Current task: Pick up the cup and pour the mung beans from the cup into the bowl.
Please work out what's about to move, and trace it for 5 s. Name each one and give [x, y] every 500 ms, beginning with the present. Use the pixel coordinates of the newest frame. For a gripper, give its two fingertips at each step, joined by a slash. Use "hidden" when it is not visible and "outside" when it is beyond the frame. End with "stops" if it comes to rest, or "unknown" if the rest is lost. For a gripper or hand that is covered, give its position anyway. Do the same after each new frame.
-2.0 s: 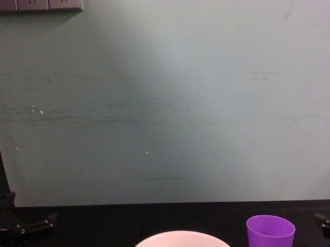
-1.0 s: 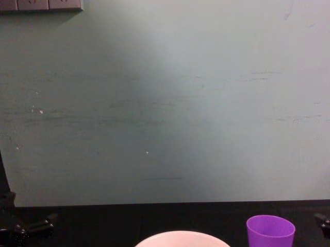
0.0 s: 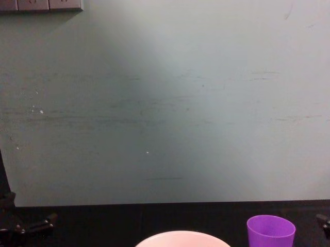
purple plastic cup: [270, 243] [270, 243] [270, 243] [270, 243] [270, 243] [270, 243] [270, 243] [270, 243] [268, 242] [275, 228] [282, 208]
right gripper: [319, 218]/[329, 202] outside outside [270, 246]/[304, 235] [265, 246]/[299, 233] [256, 246]/[290, 231] [250, 245]/[285, 229] [247, 244]/[283, 228] [249, 242]/[278, 230] [256, 222]/[286, 210] [263, 198]/[295, 186]

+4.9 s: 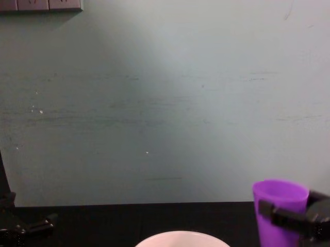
purple plastic cup: [280, 216] [292, 175] [299, 152] stops
right gripper: [261, 206]/[293, 193] [273, 163]/[304, 156] [280, 137]/[311, 134] stops

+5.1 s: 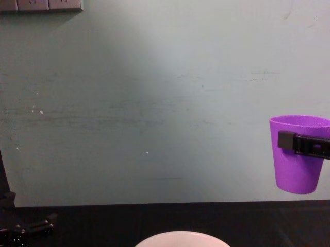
purple plastic cup: [299, 153] [299, 153] [299, 153] [299, 153] [299, 153] [297, 152] [293, 149] [275, 162] [257, 175] [247, 186] [242, 196]
right gripper: [280, 139]/[311, 136] [280, 139]/[311, 136] [280, 139]/[311, 136] [280, 139]/[311, 136] [280, 139]/[311, 136] [279, 138]/[310, 135] [275, 133]/[306, 132] [256, 158]/[286, 142] [237, 184]/[265, 153] [229, 203]/[251, 163] [228, 218]/[241, 171]

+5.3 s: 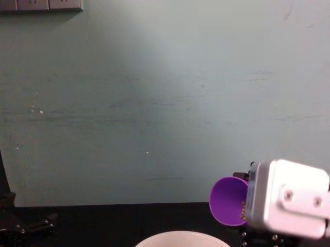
purple plastic cup: [239, 203] [236, 207] [232, 211] [231, 207] [232, 202] [229, 201] [224, 204] [220, 205] [221, 203] [221, 199] [220, 191]
mung beans: [246, 211] hidden [236, 218] [234, 215] [230, 212] [227, 213] [222, 216] [216, 220] [214, 224] hidden hidden
right gripper: [227, 226]/[235, 176] [227, 232]/[227, 181] [227, 234]/[220, 185] [227, 230]/[218, 182] [228, 224]/[218, 177] [225, 224]/[214, 177] [222, 227]/[209, 181] [218, 228]/[204, 184] [219, 227]/[203, 185] [219, 224]/[201, 186] [218, 217]/[198, 183]

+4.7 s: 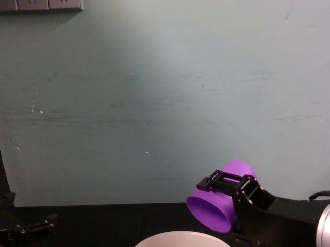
purple plastic cup: [221, 197] [224, 189] [242, 183] [274, 178] [295, 185] [295, 197] [292, 210] [289, 222] [283, 237] [279, 244] [280, 246]
right gripper: [219, 222]/[200, 186] [221, 214]/[202, 178] [234, 205]/[228, 168] [256, 190]/[276, 157] [278, 181]/[306, 163] [278, 189]/[307, 175] [276, 203]/[305, 187] [274, 218]/[302, 199] [269, 234]/[298, 219] [266, 244]/[295, 232] [263, 246]/[292, 234]

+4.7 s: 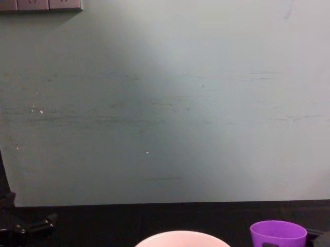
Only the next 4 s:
right gripper: [265, 246]/[294, 235] [262, 246]/[292, 234] [259, 246]/[289, 233] [265, 232]/[295, 218] [286, 194]/[314, 182] outside outside [329, 191]/[329, 180] [329, 190]/[329, 179]

